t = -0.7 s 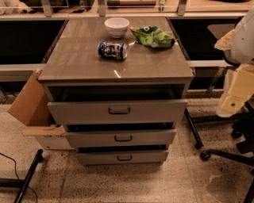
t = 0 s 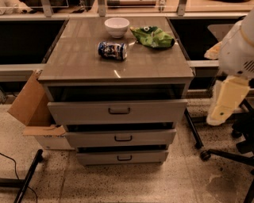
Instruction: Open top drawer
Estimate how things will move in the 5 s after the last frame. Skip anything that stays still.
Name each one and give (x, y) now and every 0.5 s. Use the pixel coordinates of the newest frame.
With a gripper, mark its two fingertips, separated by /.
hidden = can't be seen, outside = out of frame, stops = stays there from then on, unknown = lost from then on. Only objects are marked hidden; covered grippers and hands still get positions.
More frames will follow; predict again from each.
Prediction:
robot gripper with yellow fingers: (205, 56)/(212, 123) (188, 73)/(198, 135) (171, 90)/(183, 148) (162, 94)/(173, 148) (154, 99)/(163, 148) (153, 99)/(162, 147) (151, 99)/(163, 145) (151, 98)/(164, 142) (151, 96)/(165, 138) (151, 94)/(164, 135) (148, 95)/(161, 134)

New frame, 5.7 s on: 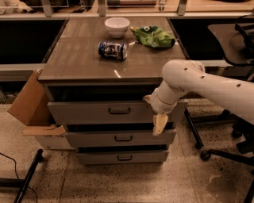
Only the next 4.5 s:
gray top drawer: (117, 105) (117, 111) (117, 119) (117, 121) (117, 122) (117, 123) stops
robot gripper with yellow fingers: (144, 98)/(156, 134) (146, 110)/(152, 129) (153, 126)/(155, 136) (152, 128)/(154, 138) (151, 130)/(153, 141) (151, 133)/(153, 144) (151, 136)/(153, 146) (150, 136)/(152, 146) (153, 122)/(162, 151) (155, 108)/(171, 157)

